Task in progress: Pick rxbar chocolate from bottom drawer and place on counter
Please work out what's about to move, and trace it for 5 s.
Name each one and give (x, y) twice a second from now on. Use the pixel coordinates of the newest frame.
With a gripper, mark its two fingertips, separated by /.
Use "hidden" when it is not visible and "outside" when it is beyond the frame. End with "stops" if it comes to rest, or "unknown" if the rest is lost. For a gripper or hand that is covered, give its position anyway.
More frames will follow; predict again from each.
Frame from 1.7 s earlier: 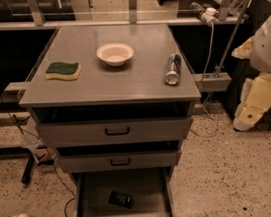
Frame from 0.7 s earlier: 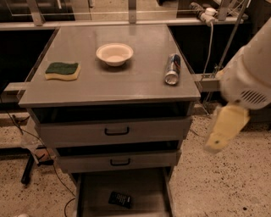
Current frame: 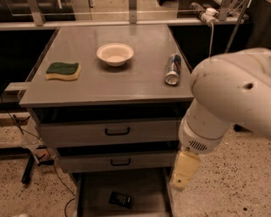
robot gripper: (176, 188)/(183, 127) (176, 189)/(183, 128) (161, 200)/(170, 144) (134, 213)/(143, 168) (125, 215)/(134, 176) (127, 215)/(138, 182) (131, 215)/(140, 185) (134, 213)/(141, 186) (132, 214)/(141, 186) (129, 214)/(139, 188) (126, 215)/(138, 190)

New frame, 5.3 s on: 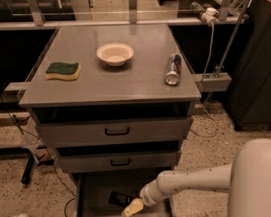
robot gripper: (124, 215)/(136, 192) (121, 215)/(133, 192) (118, 214)/(130, 192) (116, 211)/(128, 190) (115, 209)/(126, 190) (112, 211)/(123, 191) (110, 212)/(121, 192) stops

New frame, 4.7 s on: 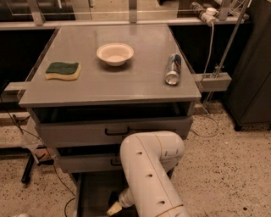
black rxbar chocolate bar: (120, 200) (120, 200) (120, 200) (121, 199) (122, 199) (122, 200) (119, 202) (118, 202) (121, 201) (126, 196) (129, 192)
robot gripper: (109, 214)/(119, 194) (110, 213)/(120, 194) (113, 209)/(120, 196) (118, 204)/(120, 198) (120, 202)/(121, 199) (119, 202)/(121, 199) (118, 201)/(120, 198) (118, 200)/(120, 198) (122, 198)/(123, 196) (127, 193)/(129, 191) (130, 189)/(131, 187)

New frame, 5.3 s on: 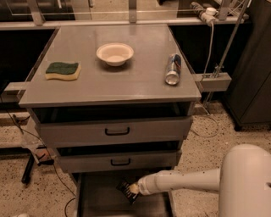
black rxbar chocolate bar: (128, 191) (130, 191) (130, 191) (130, 189) (129, 186) (128, 182) (127, 181) (124, 177) (122, 168) (124, 149) (125, 138)
robot gripper: (130, 188)/(131, 186) (131, 187)/(132, 185) (131, 186)/(132, 184) (130, 184)/(131, 182) (129, 182)/(130, 180) (128, 177)/(129, 175) (127, 176)/(129, 174) (125, 172)/(126, 170) (123, 163)/(124, 161) (125, 144)/(126, 142) (125, 134)/(127, 131)

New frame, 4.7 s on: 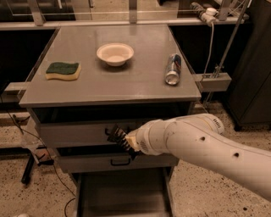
black rxbar chocolate bar: (124, 142) (125, 135) (125, 128) (127, 119) (127, 107) (125, 95) (122, 83) (118, 73) (115, 71) (112, 71) (112, 71)
robot gripper: (125, 138)/(127, 136) (125, 131)/(127, 129) (125, 124)/(127, 122) (127, 114)/(129, 111) (127, 102)/(129, 100) (125, 90)/(127, 87) (121, 77)/(123, 75) (118, 67)/(119, 64) (115, 65)/(116, 62) (112, 65)/(114, 62) (111, 65)/(113, 62)

